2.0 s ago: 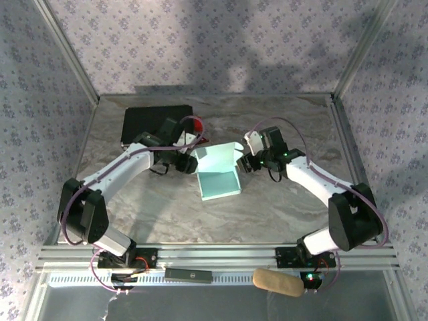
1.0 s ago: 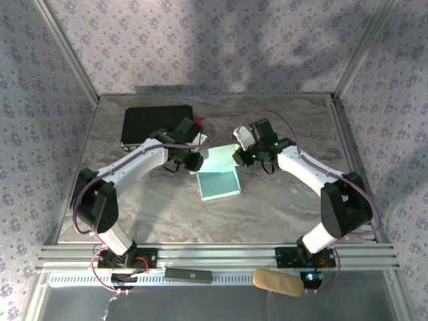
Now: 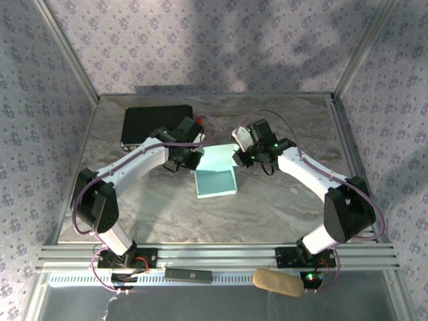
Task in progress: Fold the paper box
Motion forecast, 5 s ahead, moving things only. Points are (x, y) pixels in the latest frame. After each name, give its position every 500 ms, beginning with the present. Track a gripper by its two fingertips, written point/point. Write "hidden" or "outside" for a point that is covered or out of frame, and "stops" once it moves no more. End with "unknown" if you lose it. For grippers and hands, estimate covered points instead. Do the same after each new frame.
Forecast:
mint green paper box: (215, 171) (213, 165) (210, 159) (208, 159) (206, 164) (204, 169) (204, 171) (206, 172) (209, 175) (212, 177) (213, 177)
robot's left gripper: (191, 163)/(193, 164) (191, 161)/(191, 161) (192, 153)/(192, 153) (191, 150)/(191, 150) (190, 156)/(190, 156) (188, 159)/(188, 159) (187, 163)/(187, 163) (189, 172)/(190, 172) (191, 176)/(191, 176) (192, 177)/(192, 177) (186, 178)/(195, 178)
robot's right gripper: (236, 158)/(240, 154) (234, 157)/(234, 156) (230, 149)/(231, 149) (226, 146)/(227, 146) (224, 155)/(225, 155) (222, 161)/(223, 161) (221, 166)/(222, 166) (217, 176)/(225, 174) (210, 191)/(224, 188) (205, 200)/(223, 196) (210, 197)/(227, 193)

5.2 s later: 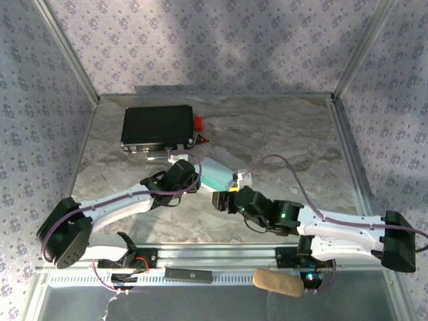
robot's left gripper: (186, 179)/(196, 179) (180, 179)/(190, 178) (192, 159)/(200, 158) (195, 169)/(201, 169) (197, 174)/(202, 173) (195, 173)/(201, 173) (194, 160)/(201, 159) (197, 167)/(203, 167) (199, 168)/(203, 168) (197, 167)/(201, 167) (195, 168)/(199, 167)
robot's right gripper: (214, 193)/(230, 191) (221, 169)/(230, 171) (211, 176)/(217, 177) (212, 179)/(218, 181) (214, 179)/(220, 181) (215, 179)/(223, 180) (237, 174)/(250, 179) (233, 177)/(244, 184) (229, 175)/(239, 183) (226, 177)/(235, 184) (224, 174)/(229, 181)

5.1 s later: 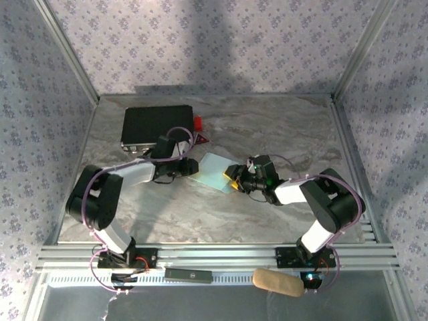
mint green paper box: (215, 173) (218, 167) (221, 167) (222, 168) (223, 168) (221, 168) (213, 177) (202, 183) (201, 184) (199, 183) (198, 181)
robot's left gripper: (192, 170)/(198, 168) (183, 166)/(191, 158) (196, 179)/(203, 158) (209, 178)/(211, 160) (207, 173)/(208, 160) (203, 169)/(204, 161) (192, 177)/(194, 168) (181, 181)/(183, 173) (180, 183)/(182, 175) stops
robot's right gripper: (224, 173)/(229, 180) (232, 165)/(234, 175) (236, 166)/(237, 176) (236, 166)/(238, 176) (235, 167)/(237, 177) (233, 166)/(236, 182) (235, 167)/(241, 183) (224, 183)/(236, 180) (217, 185)/(226, 179) stops

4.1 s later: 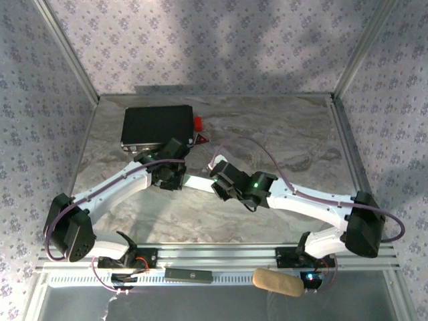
mint green paper box: (201, 184) (199, 182) (197, 181) (196, 179) stops
robot's left gripper: (180, 183)/(182, 175) (180, 184)/(181, 175) (180, 184)/(181, 176) (174, 183)/(180, 159) (155, 160)/(171, 156) (164, 167)/(174, 170) (169, 167)/(176, 169) (171, 168)/(176, 169) (173, 170)/(176, 170) stops
robot's right gripper: (217, 185)/(226, 179) (216, 187)/(226, 180) (215, 186)/(225, 181) (213, 176)/(222, 173) (210, 175)/(218, 171) stops

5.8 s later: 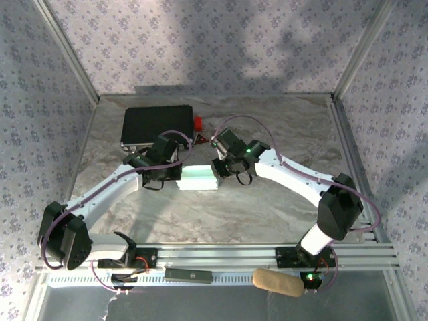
robot's left gripper: (176, 172)/(176, 172) (176, 172)/(176, 172) (178, 173)/(178, 173) (179, 174)/(179, 174) (180, 174)/(180, 174) (180, 175)/(180, 175) (180, 176)/(180, 176) (178, 177)/(178, 177) (179, 177)/(179, 177) (179, 177)/(179, 177) (175, 177)/(184, 176)
robot's right gripper: (217, 170)/(224, 167) (218, 170)/(221, 168) (219, 169)/(219, 168) (219, 167)/(219, 167) (220, 170)/(221, 170) (220, 172)/(221, 172) (214, 177)/(223, 175) (210, 177)/(228, 181) (215, 164)/(223, 184) (216, 164)/(219, 182) (216, 168)/(218, 180)

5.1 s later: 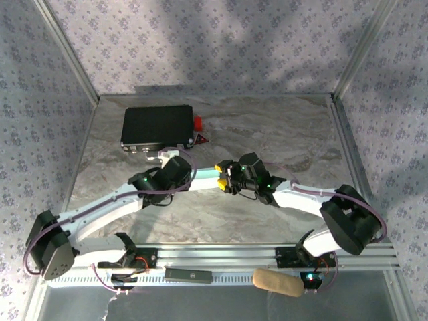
mint green paper box: (201, 179) (200, 179) (200, 179) (200, 179) (200, 179) (200, 179) (200, 179) (200, 179) (201, 183) (202, 189) (202, 189)
robot's left gripper: (174, 177)/(186, 176) (163, 168)/(174, 162) (173, 178)/(180, 173) (174, 178)/(180, 174) (176, 179)/(179, 176) (177, 180)/(180, 178) (176, 181)/(179, 180) (176, 182)/(178, 181) (182, 194)/(184, 193) (178, 196)/(185, 193) (131, 167)/(150, 154)
robot's right gripper: (216, 168)/(218, 180) (216, 168)/(218, 180) (217, 168)/(219, 179) (217, 169)/(219, 179) (217, 171)/(218, 178) (217, 172)/(219, 179) (217, 173)/(218, 178) (220, 172)/(226, 187) (215, 181)/(224, 199) (223, 175)/(231, 191) (287, 159)/(310, 174)

